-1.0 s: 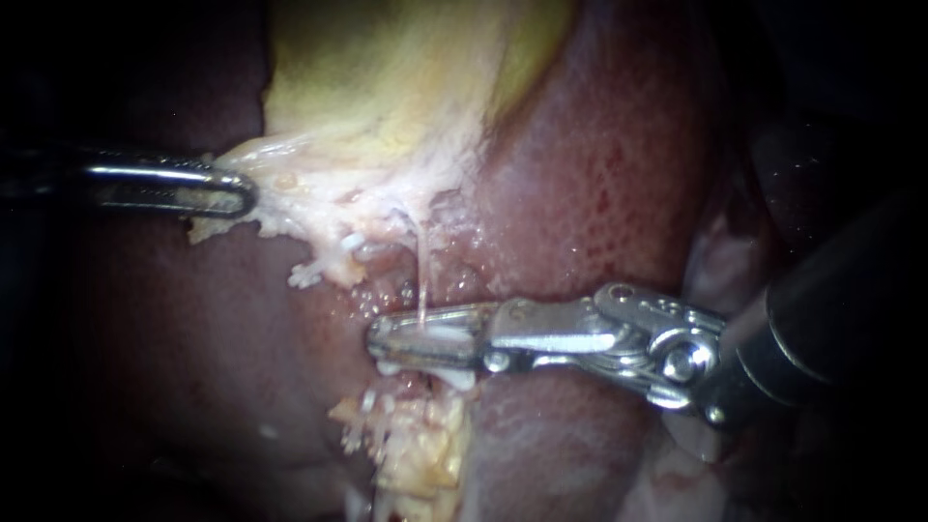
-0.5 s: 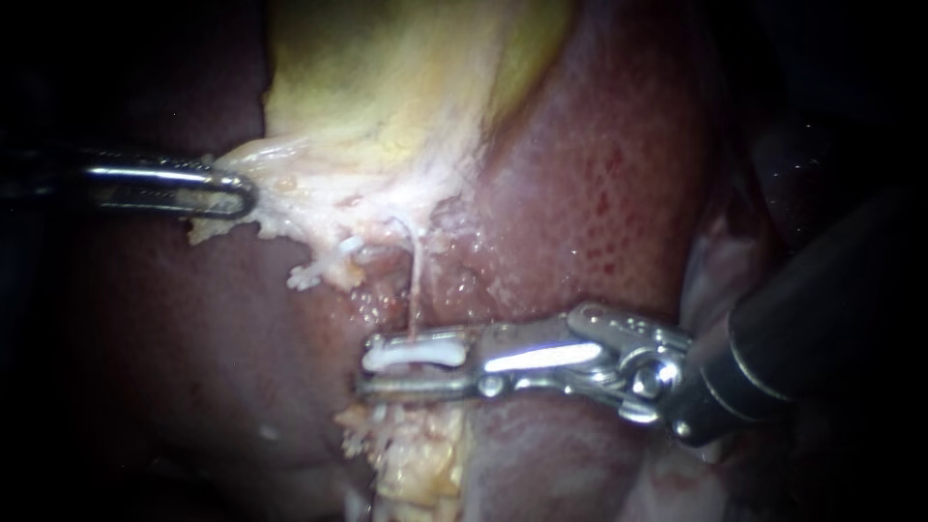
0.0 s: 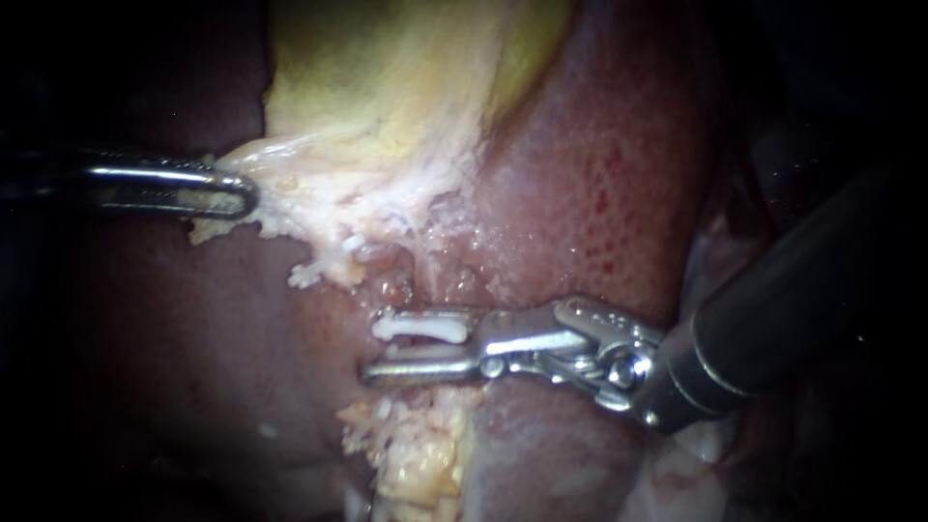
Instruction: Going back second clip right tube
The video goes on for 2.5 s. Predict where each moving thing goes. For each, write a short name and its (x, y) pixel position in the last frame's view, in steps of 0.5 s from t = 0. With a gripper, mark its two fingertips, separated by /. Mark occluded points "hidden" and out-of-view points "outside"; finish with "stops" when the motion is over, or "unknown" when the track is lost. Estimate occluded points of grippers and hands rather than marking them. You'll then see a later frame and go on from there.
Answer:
white surgical clip: (420, 328) (425, 322) (430, 317) (434, 316) (438, 317) (452, 317)
yellow-green gallbladder: (394, 110) (393, 111) (392, 111) (394, 112) (399, 112) (415, 119)
left gripper: (255, 188)/(254, 202) (253, 190)/(252, 203) (252, 192)/(250, 205) (255, 193)/(253, 206) (261, 194)/(260, 207) (297, 208)/(295, 222)
right gripper: (380, 313)/(362, 373) (402, 315)/(389, 377) (425, 317)/(416, 381) (464, 299)/(457, 371) (514, 268)/(509, 353) (542, 254)/(539, 345)

